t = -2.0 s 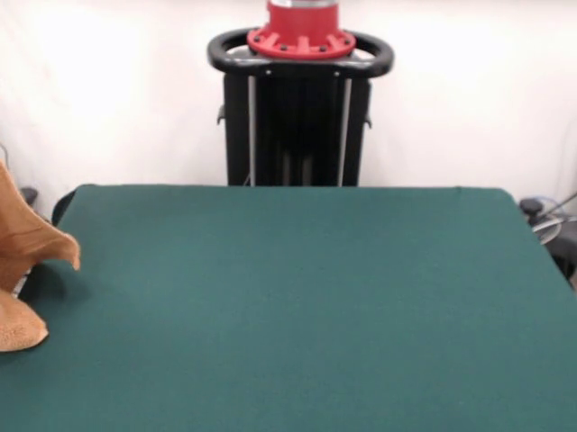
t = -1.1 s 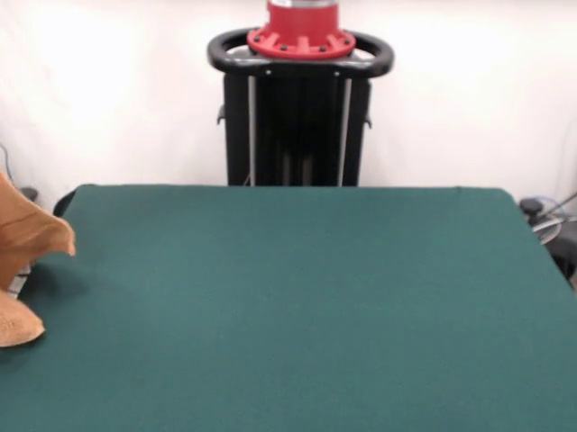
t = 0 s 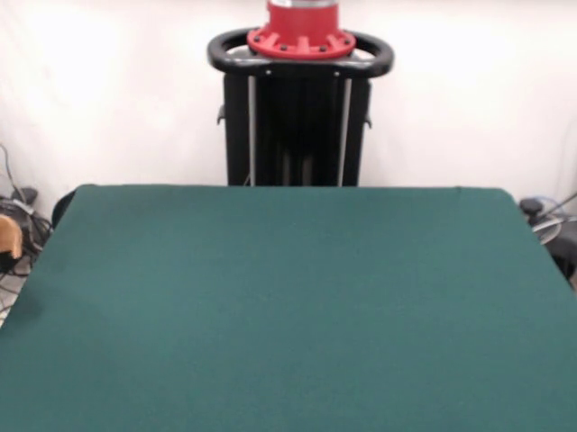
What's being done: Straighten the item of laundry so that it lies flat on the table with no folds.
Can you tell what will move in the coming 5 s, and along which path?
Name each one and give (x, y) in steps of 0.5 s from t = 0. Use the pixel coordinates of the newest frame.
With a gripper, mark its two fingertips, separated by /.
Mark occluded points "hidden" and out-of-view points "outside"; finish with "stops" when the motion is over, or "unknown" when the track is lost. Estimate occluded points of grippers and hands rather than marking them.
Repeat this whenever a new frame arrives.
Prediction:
orange towel: (7, 238) hidden (14, 248) (19, 275) (35, 272) (62, 273) (90, 279) (102, 300) (115, 304) (118, 304) (123, 303)
gripper: outside outside outside outside (70, 212)/(70, 212) (151, 201)/(151, 201) (209, 186)/(209, 186) (221, 202)/(221, 202) (226, 244)/(226, 244) (244, 250)/(244, 250) (254, 238)/(254, 238)

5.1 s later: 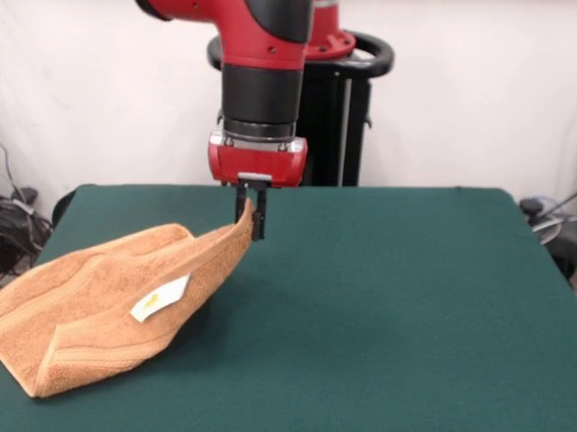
orange towel: (124, 302) (127, 305) (128, 308) (133, 308) (146, 306) (164, 304) (186, 302) (204, 300) stops
gripper: (254, 236)/(254, 236) (258, 235)/(258, 235) (260, 243)/(260, 243) (271, 248)/(271, 248) (289, 246)/(289, 246) (306, 239)/(306, 239) (334, 238)/(334, 238) (350, 234)/(350, 234) (361, 233)/(345, 228) (365, 231)/(336, 223) (225, 204)/(201, 195)

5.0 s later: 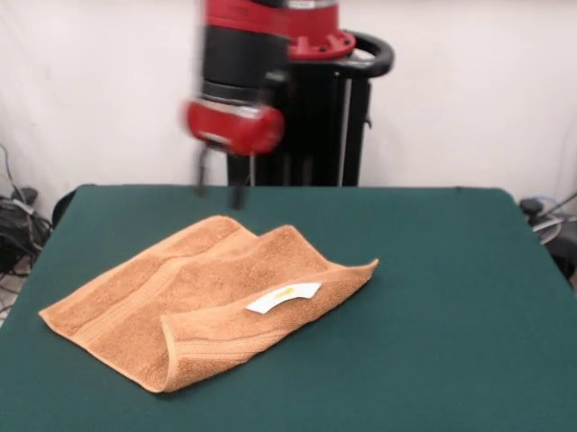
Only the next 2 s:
gripper: (263, 211)/(236, 202) (69, 170)/(54, 162) (31, 177)/(15, 170) (134, 232)/(111, 224) (180, 263)/(155, 256)

